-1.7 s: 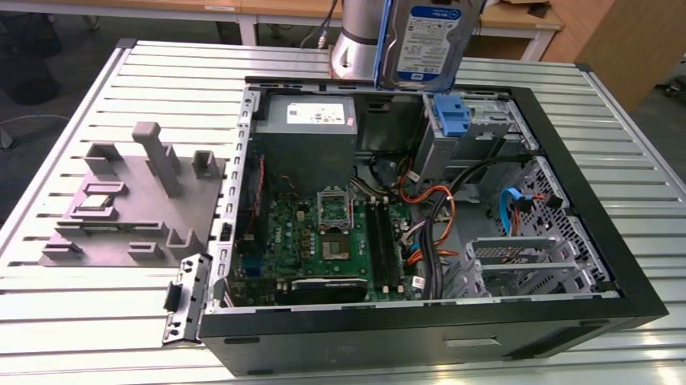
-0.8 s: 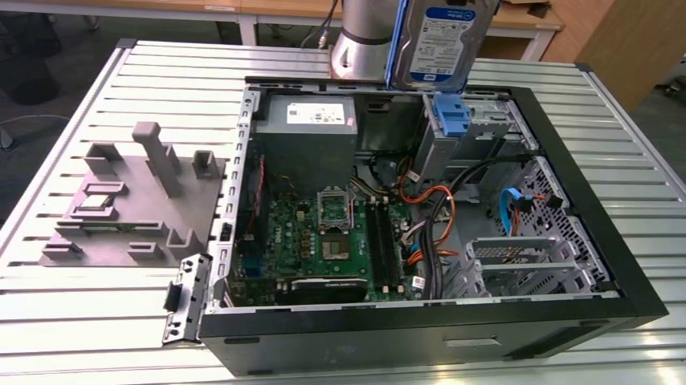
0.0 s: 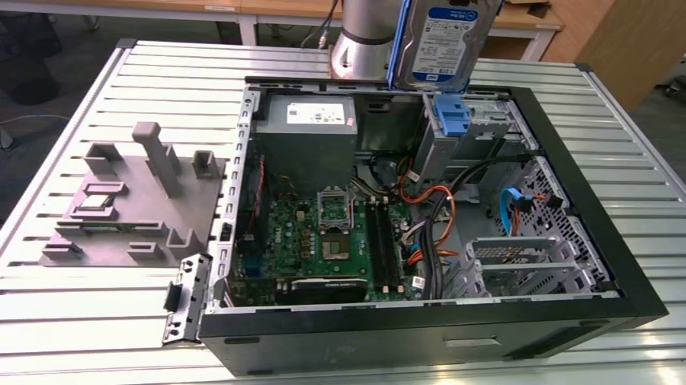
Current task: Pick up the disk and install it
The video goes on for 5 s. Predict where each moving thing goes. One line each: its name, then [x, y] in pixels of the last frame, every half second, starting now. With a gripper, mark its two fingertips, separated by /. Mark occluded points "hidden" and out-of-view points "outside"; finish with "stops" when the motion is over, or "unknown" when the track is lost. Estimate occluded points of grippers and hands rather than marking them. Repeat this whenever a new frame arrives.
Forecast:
hard disk in blue caddy: [445, 31] [444, 31] [444, 32] [441, 33] [436, 35] [431, 37] [431, 42] [433, 47] [434, 52] [435, 57] [437, 62]
gripper: outside/[456, 3] outside/[457, 3] outside/[456, 4] outside/[451, 5] outside/[444, 6] outside/[440, 9] [436, 2]/[440, 14] [437, 7]/[441, 19] [438, 11]/[442, 24] [440, 16]/[444, 29] [442, 20]/[446, 34]

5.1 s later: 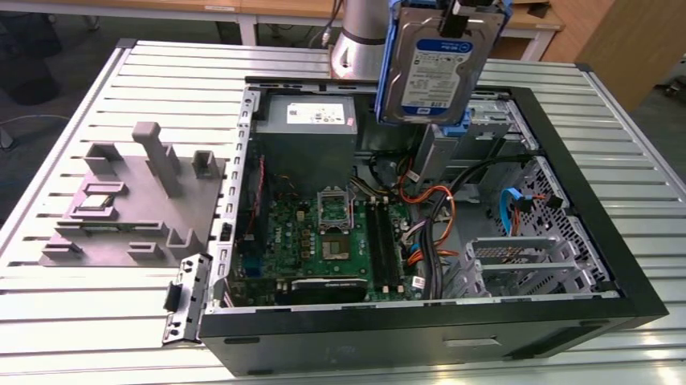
hard disk in blue caddy: [437, 63] [440, 67] [442, 73] [444, 78] [447, 84] [450, 91] [452, 97] [455, 103] [457, 107] stops
gripper: [443, 21]/[447, 35] [445, 26]/[449, 40] [447, 30]/[451, 45] [449, 36]/[454, 50] [452, 42]/[457, 57] [454, 48]/[460, 64] [457, 54]/[463, 70] [459, 60]/[465, 76] stops

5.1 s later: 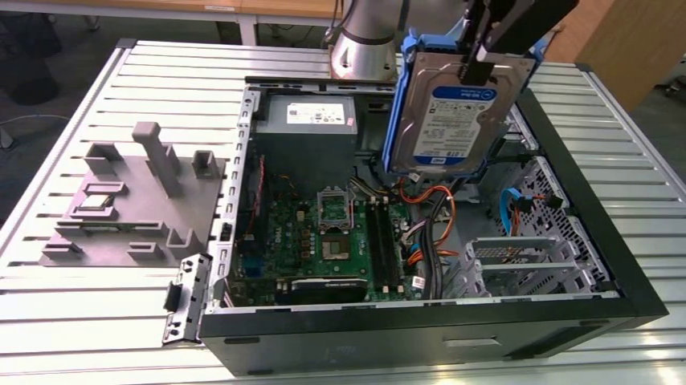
hard disk in blue caddy: [458, 109] [460, 112] [462, 115] [462, 117] [462, 118] [463, 118] stops
gripper: [462, 65]/[468, 82] [463, 68]/[469, 85] [464, 71]/[471, 88] [465, 73]/[472, 90] stops

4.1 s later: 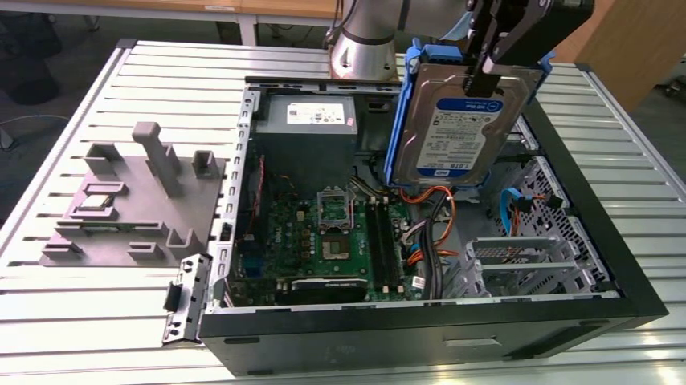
hard disk in blue caddy: [464, 120] [465, 121] [465, 122] [466, 124] [466, 125] [469, 133] [471, 141] [475, 150] [477, 154] stops
gripper: [466, 76]/[473, 93] [467, 77]/[474, 94] [467, 77]/[474, 95] [467, 78]/[474, 96] [469, 81]/[476, 99] [471, 87]/[479, 106] [475, 95]/[483, 115] [478, 103]/[487, 124] [481, 109]/[490, 131] stops

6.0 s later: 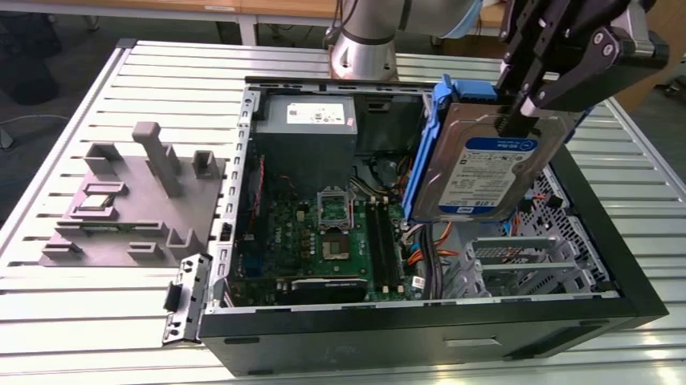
hard disk in blue caddy: [493, 157] [495, 160] [498, 167] [502, 170] [509, 171] [523, 171] [539, 171] [555, 171] [570, 171] [573, 174] [575, 178]
gripper: [497, 111]/[506, 132] [499, 115]/[509, 137] [503, 122]/[513, 145] [504, 123]/[514, 146] [515, 124]/[526, 147] [530, 125]/[542, 147] [548, 125]/[560, 148] [565, 126]/[578, 148] [580, 126]/[595, 149] [590, 127]/[604, 149] [592, 131]/[607, 154]

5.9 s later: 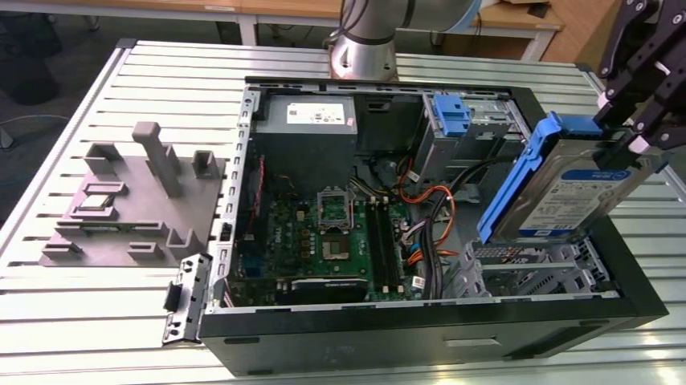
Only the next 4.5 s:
hard disk in blue caddy: [579, 184] [577, 186] [577, 188] [577, 188] [576, 189] [575, 190] [574, 191] [573, 192] stops
gripper: [590, 141]/[605, 164] [588, 145]/[603, 167] [587, 145]/[602, 167] [588, 146]/[603, 168] [587, 146]/[602, 169] [587, 147]/[602, 169] [585, 149]/[600, 171] [584, 151]/[598, 173] [583, 153]/[597, 176] [583, 156]/[597, 179]

